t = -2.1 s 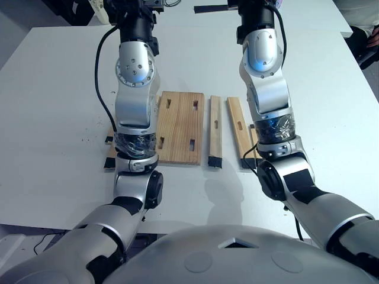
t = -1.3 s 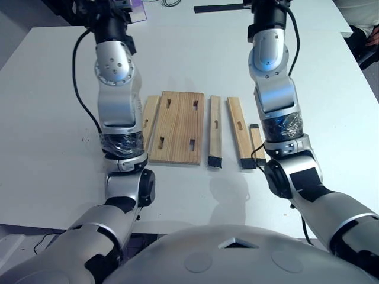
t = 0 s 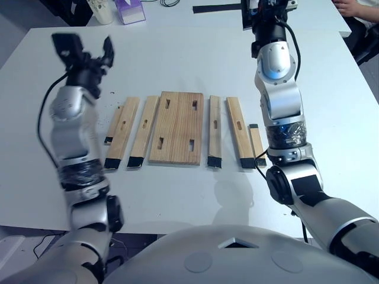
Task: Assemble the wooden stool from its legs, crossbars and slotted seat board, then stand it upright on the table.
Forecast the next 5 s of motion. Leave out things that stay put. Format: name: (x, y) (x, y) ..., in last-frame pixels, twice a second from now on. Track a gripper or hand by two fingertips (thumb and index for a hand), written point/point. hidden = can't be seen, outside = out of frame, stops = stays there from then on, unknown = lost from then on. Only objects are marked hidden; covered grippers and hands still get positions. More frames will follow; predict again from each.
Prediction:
short wooden crossbar with one taped end: (115, 124) (115, 124) (116, 124) (117, 124) (116, 124) hidden hidden hidden (195, 10) (204, 15) (219, 26)
left gripper: (76, 37)/(109, 36) (83, 96)/(107, 99) (96, 117)/(115, 122) (107, 123)/(122, 129) (108, 127)/(120, 131) outside outside outside (189, 8)/(201, 16) (195, 18)/(206, 29) (188, 31)/(199, 39)

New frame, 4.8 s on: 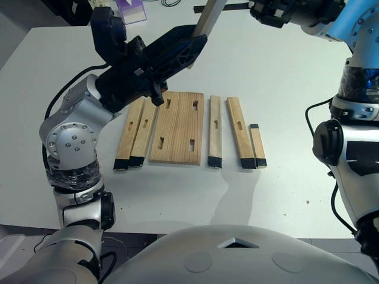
short wooden crossbar with one taped end: (208, 19) (240, 40) (245, 90) (247, 109) (246, 107) (244, 112) (243, 112) (242, 119) (245, 114) stops
left gripper: (197, 25)/(208, 37) (170, 42)/(182, 44) (149, 35)/(158, 31) (145, 32)/(153, 26) (152, 33)/(161, 28) (158, 41)/(168, 37) (158, 42)/(168, 38) (158, 44)/(169, 40) (159, 51)/(170, 48) (157, 47)/(168, 44) (154, 46)/(165, 42)
right gripper: outside (223, 33)/(227, 22) (232, 87)/(233, 78) (235, 109)/(234, 100) (235, 109)/(233, 100) (232, 114)/(231, 105) (232, 115)/(230, 105) (231, 122)/(229, 112) (232, 115)/(232, 106) (231, 113)/(232, 104) (232, 112)/(233, 103)

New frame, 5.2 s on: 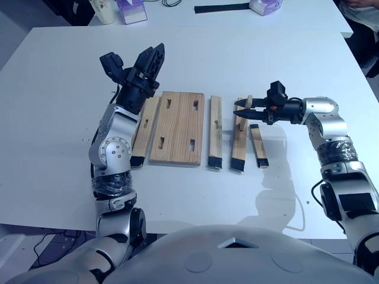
short wooden crossbar with one taped end: (246, 113) (247, 113) (248, 116) (248, 118) (247, 117) (247, 117) (246, 117) (245, 118) (253, 120) (246, 118) (250, 119)
left gripper: (152, 46)/(163, 43) (144, 46)/(155, 42) (134, 49)/(144, 44) (133, 51)/(143, 46) (134, 53)/(144, 48) (123, 56)/(131, 50) (103, 58)/(110, 52) (84, 60)/(88, 54) (79, 54)/(84, 49) (83, 59)/(90, 53) (74, 54)/(79, 48)
right gripper: (233, 112)/(234, 103) (235, 120)/(236, 111) (255, 115)/(258, 102) (236, 95)/(242, 82) (216, 73)/(223, 60) (219, 80)/(228, 68) (225, 102)/(237, 93) (230, 124)/(245, 118) (223, 135)/(244, 131) (229, 137)/(248, 135) (227, 142)/(244, 141)
human hand on the right: (349, 1)/(345, 3) (349, 3)/(346, 10) (351, 4)/(346, 11) (350, 15)/(349, 22) outside outside outside outside outside outside outside

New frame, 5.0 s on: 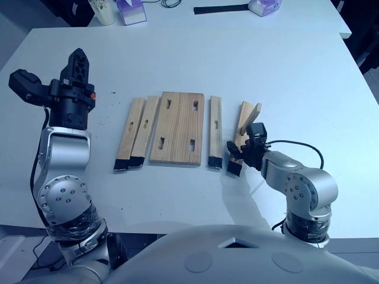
short wooden crossbar with one taped end: (250, 119) (250, 117) (250, 115) hidden hidden hidden hidden (258, 9) (254, 12) (233, 27) (189, 66)
wooden leg with taped end: (241, 138) (242, 135) (243, 131) (241, 80) (240, 18) (249, 14) (238, 27) (226, 39) (220, 41) (196, 48) (146, 68)
left gripper: (74, 54)/(79, 48) (72, 57)/(77, 50) (69, 60)/(74, 53) outside outside outside outside (209, 0)/(226, 4) (214, 0)/(228, 9) (195, 15)/(206, 25) (155, 52)/(163, 69)
right gripper: (227, 142)/(244, 141) (235, 143)/(250, 138) (242, 143)/(256, 136) (237, 80)/(253, 75) (230, 2)/(248, 0) (243, 19)/(257, 1) (241, 49)/(250, 25) (237, 71)/(241, 45) (234, 74)/(236, 47) (236, 75)/(238, 50) (246, 82)/(252, 62)

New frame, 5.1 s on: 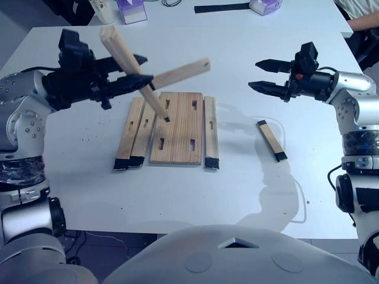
short wooden crossbar with one taped end: (181, 73) (181, 87) (181, 101) (182, 114) (181, 121) (181, 126) (183, 126) (183, 125) (185, 123) (185, 120) (184, 117)
slotted wooden seat board: (178, 128) (178, 128) (178, 128) (178, 128) (179, 128) (180, 128) (183, 126) (185, 124) (186, 121) stops
wooden leg with taped end: (136, 72) (137, 84) (139, 95) (141, 107) (140, 116) (140, 123) (143, 123) (144, 123) (146, 121) (146, 119) (146, 118)
left gripper: (147, 59)/(154, 78) (150, 72)/(155, 90) (153, 84)/(156, 102) (156, 96)/(158, 115) (155, 106)/(157, 125) (156, 115)/(157, 133) (158, 115)/(159, 134) (159, 115)/(159, 133) (160, 113)/(161, 132) (156, 107)/(158, 130) (151, 101)/(156, 127)
right gripper: (248, 83)/(255, 64) (248, 83)/(256, 64) (248, 83)/(256, 65) (248, 82)/(256, 65) (246, 85)/(254, 68) (243, 88)/(252, 72) (239, 94)/(248, 79) (236, 97)/(246, 83) (236, 97)/(247, 85) (238, 95)/(249, 84) (240, 93)/(251, 82)

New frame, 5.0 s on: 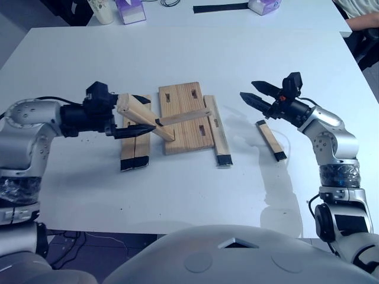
wooden leg with taped end: (130, 134) (130, 134) (127, 135) (124, 137) (121, 138) (101, 83) (133, 56) (166, 30) (198, 3) (204, 9) (206, 11)
left gripper: (151, 101)/(156, 127) (124, 117)/(141, 126) (116, 128)/(133, 134) (113, 139)/(129, 144) (109, 149)/(124, 154) (86, 97)/(107, 98) (119, 65)/(140, 72) (151, 32)/(173, 47) (184, 0)/(205, 21) (185, 9)/(208, 34) (187, 8)/(211, 34)
right gripper: (240, 93)/(251, 82) (243, 99)/(255, 90) (244, 104)/(256, 96) (244, 107)/(257, 101) (244, 111)/(258, 106) (266, 69)/(285, 62) outside outside outside outside outside

